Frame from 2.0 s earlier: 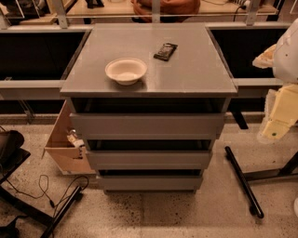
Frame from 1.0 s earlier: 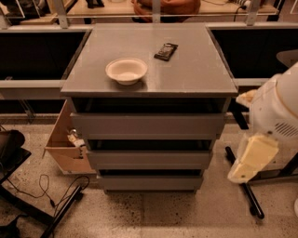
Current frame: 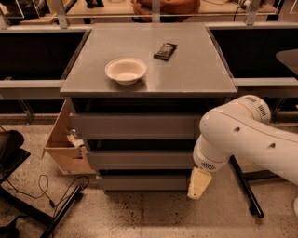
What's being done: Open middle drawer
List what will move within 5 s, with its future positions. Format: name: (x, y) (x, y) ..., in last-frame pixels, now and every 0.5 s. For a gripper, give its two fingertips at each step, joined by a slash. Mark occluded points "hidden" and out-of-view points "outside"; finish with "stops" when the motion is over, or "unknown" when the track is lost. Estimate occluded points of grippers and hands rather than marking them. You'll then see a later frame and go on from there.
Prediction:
robot gripper: (192, 197)/(198, 144) (190, 199)/(196, 149) (181, 208)/(186, 162) (176, 208)/(181, 165) (172, 208)/(176, 168) (173, 199)/(176, 162) (173, 187)/(176, 153) (173, 182)/(175, 152) (173, 177)/(175, 154) (173, 171)/(174, 156) (173, 169)/(174, 158)

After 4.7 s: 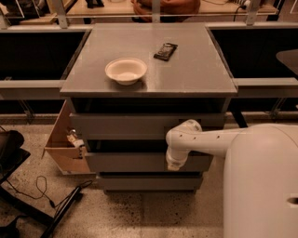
gray drawer: (149, 159) (149, 163) (149, 167) (149, 170) (149, 170) (149, 171) (149, 172) (149, 172) (149, 172) (149, 175) (149, 181)
robot gripper: (173, 169)/(174, 157) (172, 169)/(174, 159) (172, 169)/(174, 160) (172, 169)/(174, 162) (172, 170)/(174, 163) (173, 173)/(174, 162) (172, 181)/(175, 158) (171, 189)/(175, 157) (172, 203)/(176, 166) (169, 215)/(173, 185) (171, 222)/(173, 200)

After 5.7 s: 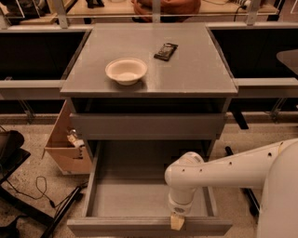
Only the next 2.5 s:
robot gripper: (176, 229)/(177, 217) (178, 233)/(179, 221) (178, 233)/(179, 221) (179, 236)/(181, 216) (181, 232)/(182, 199) (186, 219)/(186, 176)

